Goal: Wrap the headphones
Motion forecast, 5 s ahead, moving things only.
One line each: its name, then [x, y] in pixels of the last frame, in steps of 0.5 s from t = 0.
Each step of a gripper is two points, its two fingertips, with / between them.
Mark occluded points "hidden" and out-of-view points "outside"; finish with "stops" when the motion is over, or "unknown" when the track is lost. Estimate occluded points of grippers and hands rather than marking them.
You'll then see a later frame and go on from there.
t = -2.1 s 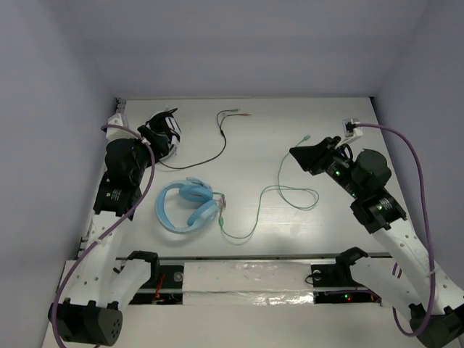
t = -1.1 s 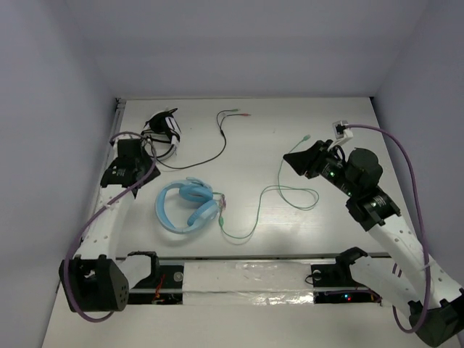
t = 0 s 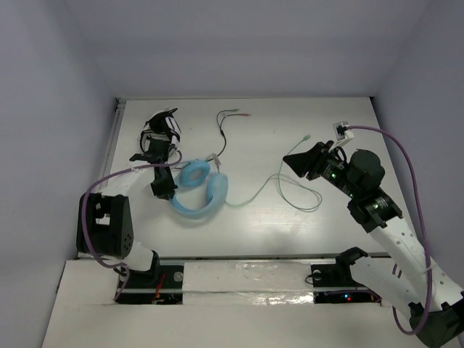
light blue headphones with green cable: [202, 188] [202, 167] [202, 169] [202, 169] [202, 169] [205, 169] [214, 169] [218, 150] [230, 123] [229, 92] [222, 72]
robot's left gripper: [171, 197]/[171, 197] [169, 167]/[180, 163] [184, 175]/[186, 174] [178, 193]/[189, 186] [183, 194]/[190, 189] [184, 190]/[190, 187] [188, 185]/[188, 185] [183, 149]/[184, 149] [198, 119]/[199, 119] [198, 90]/[199, 90] [181, 63]/[182, 63]
robot's right gripper: [285, 156]/[291, 155] [285, 155]/[292, 154] [287, 154]/[287, 154] [278, 156]/[289, 154] [275, 158]/[287, 156] [276, 157]/[287, 155] [282, 155]/[284, 155] [278, 158]/[278, 158] [262, 166]/[274, 160] [256, 167]/[268, 160] [253, 167]/[264, 161]

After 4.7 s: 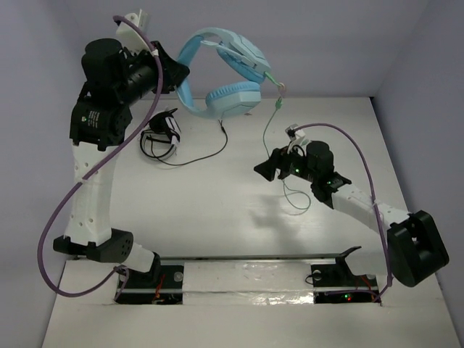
light blue headphones with green cable: [225, 73] [219, 70] [219, 85] [219, 85] [224, 96] [241, 138] [250, 167] [256, 191] [258, 197] [257, 186] [253, 155]
robot's left gripper: [187, 68]/[188, 68] [183, 64]/[184, 64] [188, 86]/[188, 86] [190, 87]/[190, 87] [194, 98]/[195, 98] [201, 135]/[202, 135] [221, 164]/[221, 164] [228, 179]/[229, 179] [236, 178]/[237, 178] [237, 166]/[237, 166] [228, 129]/[229, 129]
robot's right gripper: [254, 167]/[266, 161] [250, 168]/[260, 163] [266, 154]/[266, 154] [288, 145]/[288, 145] [265, 178]/[265, 178] [252, 186]/[252, 186] [272, 174]/[272, 174] [280, 159]/[280, 159] [286, 154]/[289, 153] [284, 156]/[294, 155] [271, 162]/[285, 159]

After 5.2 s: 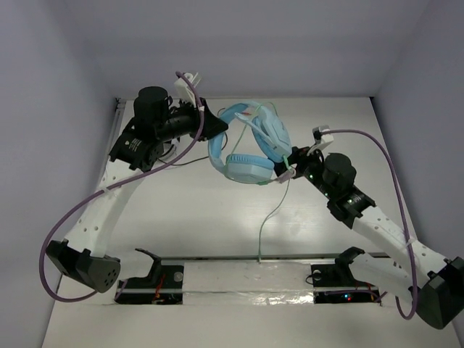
light blue headphones with green cable: [252, 144] [252, 127] [253, 119] [253, 112] [239, 104] [228, 105] [238, 145] [241, 187] [247, 205] [256, 198] [256, 184]
robot's left gripper: [228, 125]/[229, 125] [228, 108]/[228, 109] [227, 104]/[228, 105] [226, 100]/[226, 100] [206, 106]/[207, 106] [195, 114]/[196, 113] [208, 152]/[209, 152] [212, 176]/[212, 176] [222, 189]/[222, 190] [234, 176]/[235, 177] [234, 157]/[235, 158]
robot's right gripper: [270, 156]/[288, 151] [267, 149]/[284, 145] [260, 168]/[270, 165] [247, 173]/[247, 173] [239, 190]/[239, 190] [235, 223]/[235, 223] [249, 197]/[249, 196] [268, 170]/[268, 170] [277, 158]/[277, 158] [281, 156]/[281, 156] [274, 150]/[278, 150]

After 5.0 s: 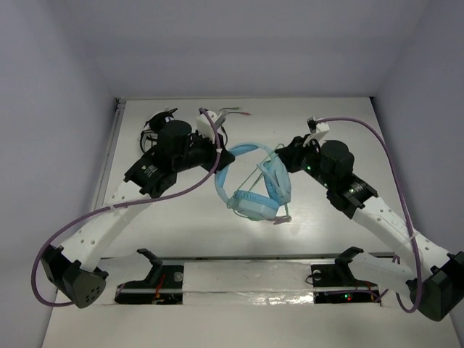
light blue headphones with green cable: [256, 183] [259, 160] [256, 150] [255, 138] [248, 135] [241, 133] [249, 147] [258, 157] [267, 165] [285, 156] [307, 141]
robot's left gripper: [235, 157]/[235, 157] [234, 137]/[235, 138] [232, 132]/[233, 133] [223, 135]/[224, 135] [216, 136]/[217, 135] [208, 137]/[209, 136] [218, 155]/[219, 155] [225, 167]/[226, 167] [238, 169]/[239, 169] [253, 162]/[254, 161] [292, 124]/[292, 124]
robot's right gripper: [274, 150]/[277, 149] [266, 162]/[270, 161] [266, 162]/[266, 162] [257, 173]/[257, 173] [251, 174]/[251, 174] [242, 180]/[242, 180] [244, 181]/[244, 182] [245, 180]/[246, 186] [252, 164]/[253, 171] [277, 147]/[277, 147] [314, 146]/[314, 147]

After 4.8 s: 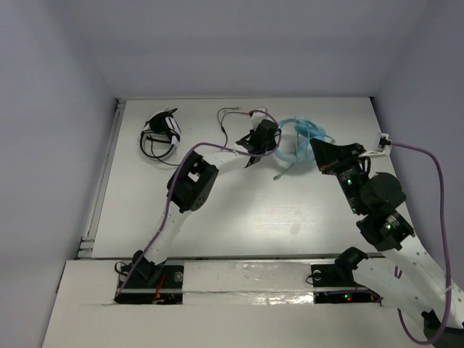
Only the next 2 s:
light blue headphones with green cable: [302, 141] [312, 141] stops
robot's left gripper: [275, 139]/[276, 139] [289, 134]/[295, 132] [277, 129]/[297, 126] [240, 148]/[263, 145] [198, 134]/[219, 132]
robot's right gripper: [312, 138]/[313, 138] [313, 152]/[314, 152] [315, 148]/[327, 151] [345, 144]/[348, 145] [362, 155]/[378, 161]

